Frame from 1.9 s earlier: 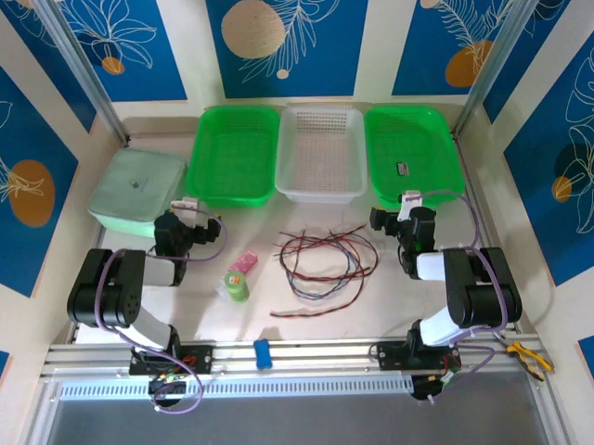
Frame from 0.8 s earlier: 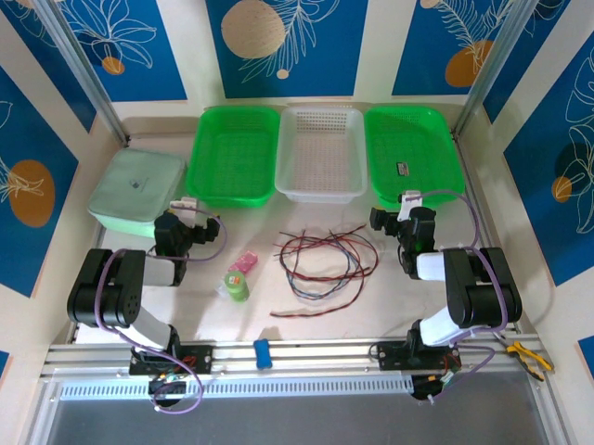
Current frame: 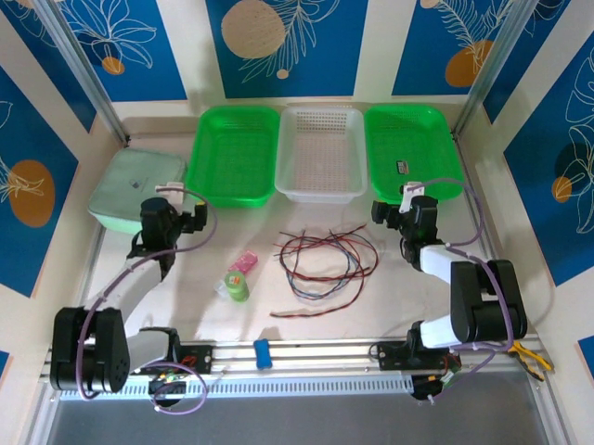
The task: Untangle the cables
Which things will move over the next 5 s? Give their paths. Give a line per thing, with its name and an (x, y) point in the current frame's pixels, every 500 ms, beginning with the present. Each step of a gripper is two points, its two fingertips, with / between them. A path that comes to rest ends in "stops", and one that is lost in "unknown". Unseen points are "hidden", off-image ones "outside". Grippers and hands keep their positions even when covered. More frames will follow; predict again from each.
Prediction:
black wire: (332, 276) (332, 276) (332, 276) (332, 276) (332, 276) (332, 276) (333, 276) (335, 275) (337, 274) (343, 266) (353, 234)
red wire: (331, 276) (331, 276) (331, 276) (331, 276) (331, 276) (331, 276) (332, 276) (333, 276) (335, 276) (341, 268) (351, 235)
robot's left gripper: (163, 203)/(197, 205) (162, 204)/(198, 206) (191, 216)/(226, 225) (198, 220)/(233, 230) (198, 227)/(233, 238) (202, 226)/(237, 237) (203, 230)/(237, 241) (206, 231)/(240, 243) (206, 230)/(240, 245) (211, 204)/(247, 220) (238, 160)/(274, 175)
robot's right gripper: (381, 203)/(412, 204) (382, 208)/(414, 212) (350, 240)/(380, 240) (344, 280)/(364, 296) (320, 296)/(334, 312) (299, 306)/(308, 316) (294, 309)/(301, 317) (298, 313)/(302, 317) (301, 316)/(301, 316) (312, 291)/(312, 291) (346, 223)/(346, 224)

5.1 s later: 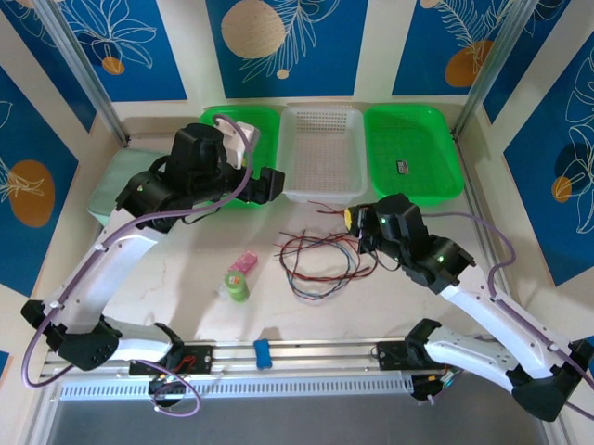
black wire: (355, 227) (351, 197) (349, 187) (350, 184) (351, 188) (351, 190) (352, 190) (352, 190) (349, 190) stops
red wire: (353, 227) (349, 197) (348, 187) (350, 184) (351, 188) (351, 190) (352, 190) (352, 190) (349, 190) stops
robot's left gripper: (246, 163)/(281, 176) (279, 169)/(300, 176) (299, 178)/(309, 179) (302, 179)/(308, 179) (300, 179)/(307, 179) (301, 182)/(307, 182) (302, 185)/(307, 186) stops
robot's right gripper: (349, 212)/(349, 212) (344, 172)/(344, 172) (338, 162)/(338, 162) (332, 162)/(332, 162) (333, 168)/(333, 168) (335, 169)/(335, 169) (338, 168)/(338, 168) (338, 167)/(338, 168) (335, 167)/(335, 167) (334, 169)/(334, 169) (334, 172)/(334, 172)

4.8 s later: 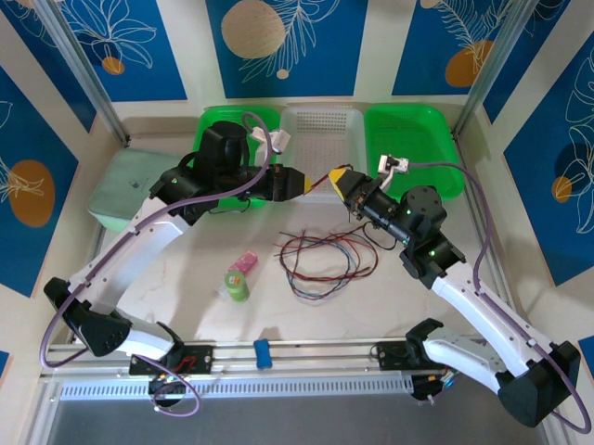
black wire: (346, 194) (346, 194) (346, 194) (346, 194) (343, 195) (336, 198) (329, 200) (329, 201) (329, 202) (329, 201) (335, 179)
red wire: (346, 194) (346, 194) (346, 194) (346, 194) (344, 195) (339, 198) (333, 201) (332, 202) (334, 203) (335, 201) (351, 180)
robot's left gripper: (306, 185)/(311, 186) (306, 186)/(311, 187) (306, 186)/(311, 187) (306, 186)/(311, 186) (309, 187)/(309, 187) (312, 185)/(313, 185) (315, 179)/(315, 179) (315, 178)/(315, 178) (315, 178)/(315, 178) (314, 178)/(315, 178) (292, 149)/(292, 149)
robot's right gripper: (333, 172)/(333, 173) (335, 171)/(335, 171) (336, 170)/(336, 171) (337, 170)/(337, 170) (337, 171)/(337, 171) (333, 175)/(336, 187) (353, 187)/(364, 194) (335, 192)/(355, 189) (334, 175)/(345, 173) (346, 168)/(346, 168) (388, 148)/(388, 148)

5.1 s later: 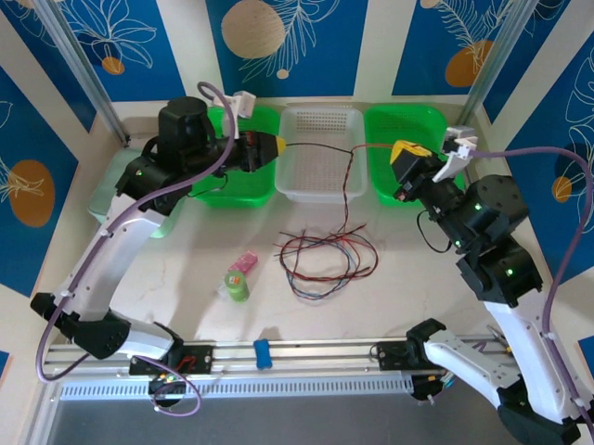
black wire: (336, 174) (304, 133) (277, 137) (261, 139) (211, 157) (172, 154) (180, 144) (205, 144) (229, 146) (241, 154) (241, 148)
red wire: (355, 176) (376, 130) (392, 133) (400, 132) (459, 146) (497, 161) (490, 156) (476, 141) (465, 129) (460, 128) (446, 123)
robot's left gripper: (282, 143)/(282, 143) (228, 125)/(228, 125) (180, 130)/(181, 129) (140, 128)/(140, 128) (110, 134)/(110, 133) (100, 121)/(100, 120) (89, 21)/(89, 21) (171, 38)/(171, 38) (213, 119)/(213, 119) (227, 165)/(245, 158) (206, 127)/(230, 120)
robot's right gripper: (399, 144)/(399, 144) (449, 118)/(450, 118) (517, 100)/(517, 100) (543, 99)/(543, 99) (589, 110)/(589, 110) (586, 111)/(586, 111) (575, 96)/(575, 96) (562, 76)/(563, 76) (568, 50)/(568, 50) (519, 36)/(519, 37) (510, 21)/(511, 21)

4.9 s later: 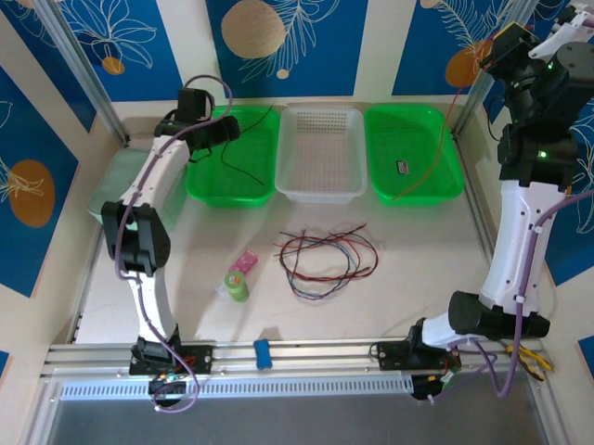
red wire: (447, 128) (441, 103) (428, 127) (418, 162) (413, 168) (408, 168) stops
robot's left gripper: (212, 138)/(235, 131) (198, 131)/(224, 125) (200, 157)/(226, 151) (200, 161)/(227, 156) (200, 176)/(227, 171) (194, 181)/(222, 175) (195, 191)/(223, 185) (216, 205)/(244, 202) (224, 221)/(251, 217) (223, 224)/(249, 220) (217, 227)/(243, 221)
robot's right gripper: (513, 27)/(513, 28) outside (484, 23)/(484, 24) (428, 113)/(428, 113) (409, 148)/(409, 148) (400, 144)/(405, 146) (392, 152)/(417, 165) (367, 187)/(391, 194) (336, 234)/(353, 228) (300, 250)/(309, 240) (273, 246)/(279, 239)

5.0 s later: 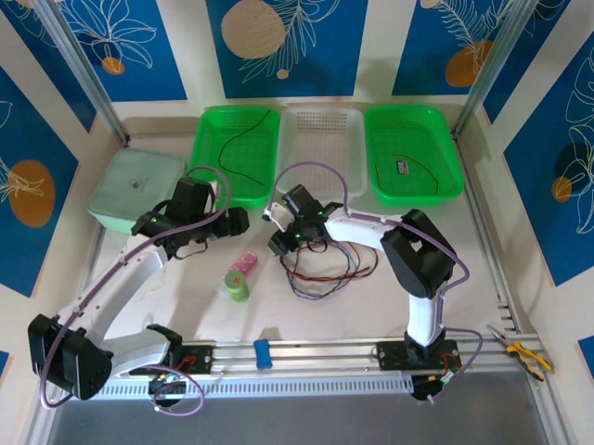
red wire: (336, 255) (336, 255) (336, 255) (338, 252) (345, 240) (336, 222) (341, 220) (347, 217) (349, 216) (342, 206) (340, 180)
black wire: (335, 256) (335, 256) (335, 256) (336, 256) (336, 253) (324, 236) (328, 238) (333, 240) (334, 241) (326, 237) (303, 220)
robot's left gripper: (217, 227)/(243, 221) (216, 227)/(242, 221) (217, 228)/(242, 222) (218, 228)/(243, 222) (228, 208)/(252, 203) (274, 213)/(296, 223) (318, 222)/(334, 233) (315, 221)/(335, 232) (333, 232)/(348, 245) (337, 236)/(338, 236) (308, 192)/(308, 192)
robot's right gripper: (273, 247)/(279, 239) (275, 252)/(279, 247) (277, 250)/(278, 250) (283, 227)/(283, 226) (319, 176)/(320, 176) (343, 140)/(343, 140) (346, 132)/(347, 132) (366, 129)/(366, 128) (368, 128)/(368, 128) (375, 126)/(375, 126) (431, 103)/(432, 103)

